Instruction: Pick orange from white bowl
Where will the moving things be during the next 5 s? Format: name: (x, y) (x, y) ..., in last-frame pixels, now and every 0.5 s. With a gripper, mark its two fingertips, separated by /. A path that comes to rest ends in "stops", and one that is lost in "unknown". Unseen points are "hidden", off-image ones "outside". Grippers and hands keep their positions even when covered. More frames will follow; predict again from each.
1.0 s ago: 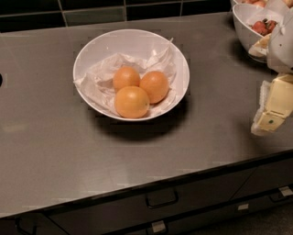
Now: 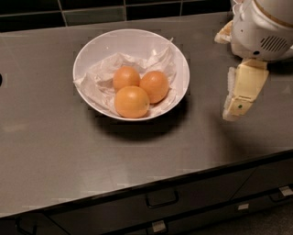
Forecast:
robot gripper: (216, 40)/(228, 118) (185, 41)/(207, 113) (172, 41)/(199, 111) (165, 35)/(194, 102) (161, 30)/(191, 95) (156, 32)/(184, 93) (154, 43)/(175, 91) (153, 55)/(168, 91) (150, 59)/(167, 95) (148, 61)/(164, 96) (147, 63)/(162, 96)

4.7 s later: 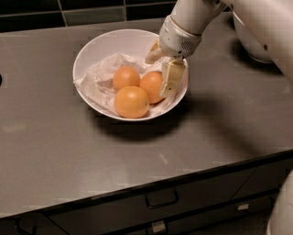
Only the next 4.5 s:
orange: (154, 87) (154, 87) (154, 87) (154, 87) (154, 87) (154, 87) (154, 87) (154, 87) (153, 83) (152, 79)
robot gripper: (147, 61)/(163, 96) (147, 64)/(162, 96) (146, 66)/(161, 97) (147, 69)/(160, 99) (148, 73)/(160, 102) (148, 76)/(160, 104) (148, 76)/(159, 103) (148, 77)/(157, 103) (147, 73)/(157, 99) (146, 69)/(158, 96)

